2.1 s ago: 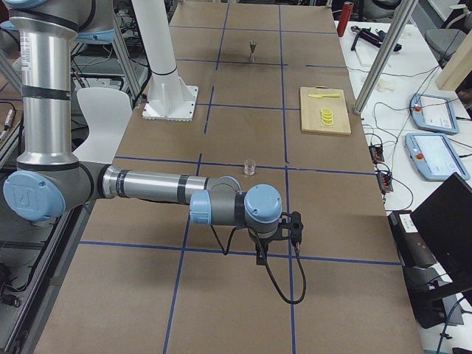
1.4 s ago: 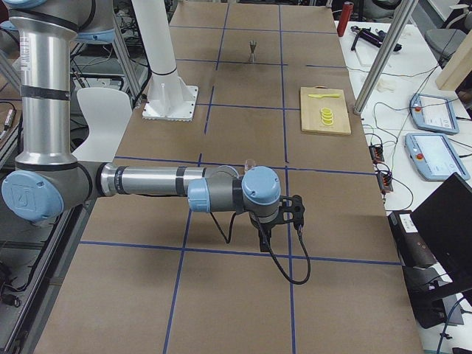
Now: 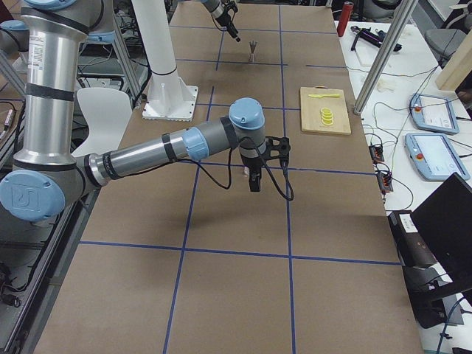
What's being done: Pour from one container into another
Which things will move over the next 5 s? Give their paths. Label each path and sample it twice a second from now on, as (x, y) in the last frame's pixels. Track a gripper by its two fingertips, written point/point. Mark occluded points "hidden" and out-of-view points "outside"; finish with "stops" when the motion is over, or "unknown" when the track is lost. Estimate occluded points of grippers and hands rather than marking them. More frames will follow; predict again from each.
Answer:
robot's left gripper: (238, 37)/(240, 44) (244, 43)/(246, 50) (249, 49)/(251, 56) (251, 51)/(253, 59) (253, 51)/(255, 58) (254, 52)/(255, 58) (254, 54)/(256, 59) (255, 54)/(257, 59) (256, 55)/(257, 57) (257, 52)/(257, 54) (258, 50)/(258, 52)
robot's right gripper: (259, 167)/(258, 190) (256, 157)/(254, 179) (246, 146)/(242, 167) (239, 141)/(234, 161) (237, 138)/(231, 157) (236, 137)/(230, 155) (236, 137)/(230, 155) (236, 136)/(230, 154) stops

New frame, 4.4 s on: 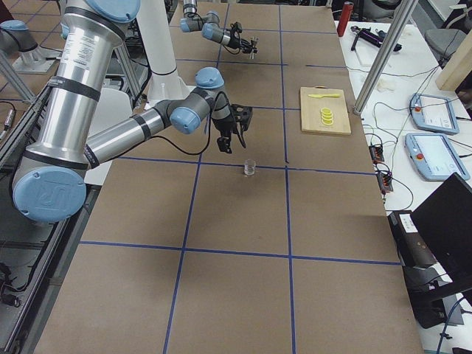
steel jigger: (253, 49) (254, 46) (255, 45) (258, 46) (261, 46) stops
robot's left gripper: (257, 53)/(257, 55) (258, 50)/(258, 52) (259, 51)/(259, 53) (262, 51)/(262, 53) (266, 52)/(265, 53) stops
robot's right gripper: (236, 135)/(230, 153) (235, 134)/(230, 151) (237, 141)/(235, 157) (241, 147)/(240, 163) (244, 153)/(244, 169) (247, 150)/(248, 166) (250, 155)/(251, 170) (248, 156)/(250, 170) (247, 158)/(250, 172) stops

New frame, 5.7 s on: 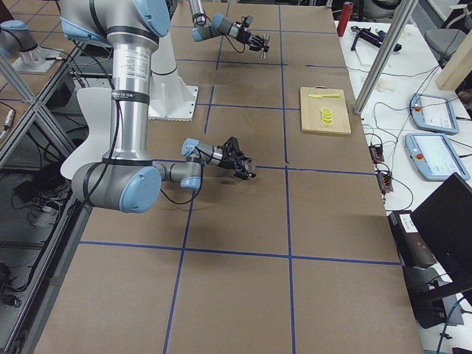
small clear glass cup: (249, 167) (252, 164) (255, 162) (259, 157) (267, 137) (269, 114) (270, 101) (271, 94) (271, 90) (271, 87) (270, 84)
steel jigger: (265, 46) (265, 50) (266, 53) (266, 58) (262, 70) (258, 78) (258, 85) (258, 89) (257, 91) stops
robot's left gripper: (269, 52)/(268, 54) (269, 52)/(268, 54) (270, 53)/(269, 55) (271, 63)/(270, 65) (267, 76)/(265, 78) (264, 84)/(263, 86) (263, 92)/(261, 94) (261, 96)/(259, 98) (260, 98)/(258, 100) stops
robot's right gripper: (252, 162)/(256, 176) (254, 164)/(256, 174) (256, 163)/(258, 171) (262, 154)/(266, 161) (269, 133)/(275, 138) (272, 110)/(278, 113) (271, 99)/(278, 101) (273, 95)/(279, 96) (273, 92)/(280, 92) (274, 90)/(281, 89) (271, 87)/(278, 85)

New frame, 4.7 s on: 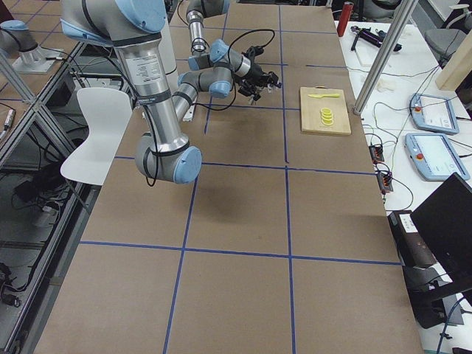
small clear glass cup: (271, 86) (270, 84) (268, 82) (267, 80) (267, 79) (267, 78) (268, 77) (267, 76) stops
robot's right gripper: (274, 89)/(281, 87) (270, 87)/(277, 84) (269, 84)/(276, 81) (268, 83)/(274, 79) (268, 82)/(274, 76) (269, 82)/(275, 76) (270, 82)/(276, 75) (270, 81)/(275, 73) (269, 79)/(274, 72) (269, 78)/(274, 72) (270, 74)/(275, 70)

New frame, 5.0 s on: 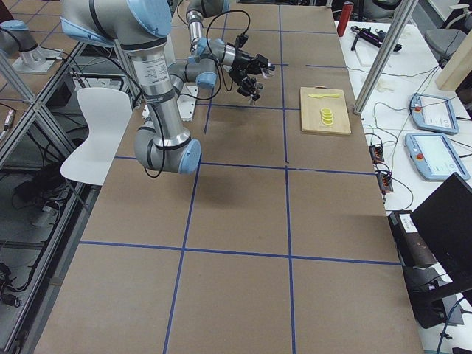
small clear glass cup: (268, 72) (272, 78) (276, 84) (275, 101) (273, 118) (272, 130) (270, 136) (268, 137) (266, 138) (264, 141) (262, 145)
steel jigger: (255, 94) (256, 89) (257, 85) (265, 69) (273, 54) (274, 42) (271, 39) (268, 40) (265, 42) (263, 45) (262, 47)
robot's left gripper: (259, 100)/(257, 102) (260, 98)/(258, 100) (261, 91)/(259, 93) (269, 75)/(267, 77) (279, 57)/(277, 59) (279, 46)/(278, 48) (277, 38)/(277, 40) (274, 41)/(274, 42) (269, 46)/(269, 47) (267, 50)/(267, 51) (265, 52)/(265, 54)
robot's right gripper: (270, 74)/(275, 70) (275, 75)/(279, 74) (282, 82)/(284, 86) (287, 97)/(288, 104) (281, 117)/(281, 125) (278, 134)/(275, 144) (279, 135)/(277, 144) (278, 139)/(277, 147) (274, 137)/(273, 146) (271, 139)/(270, 147) (268, 144)/(268, 152)

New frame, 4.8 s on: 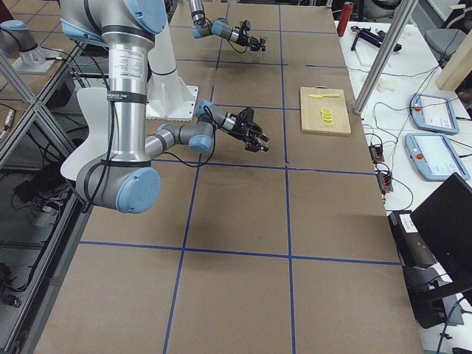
small clear glass cup: (263, 144) (262, 146) (261, 148) (261, 148) (261, 149) (258, 151) (255, 153) (252, 155) (250, 159) (248, 163) (248, 164)
robot's left gripper: (265, 51)/(265, 53) (265, 54)/(265, 55) (265, 56)/(265, 57) (265, 55)/(265, 58) (264, 53)/(264, 59) (262, 52)/(261, 60) (256, 49)/(254, 57) (253, 44)/(249, 52) stops
robot's right gripper: (269, 143)/(268, 151) (268, 145)/(267, 154) (268, 147)/(268, 155) (268, 147)/(268, 155) (268, 147)/(268, 155) (268, 146)/(268, 155) (267, 147)/(266, 155) (259, 153)/(259, 162) (255, 160)/(255, 169) stops

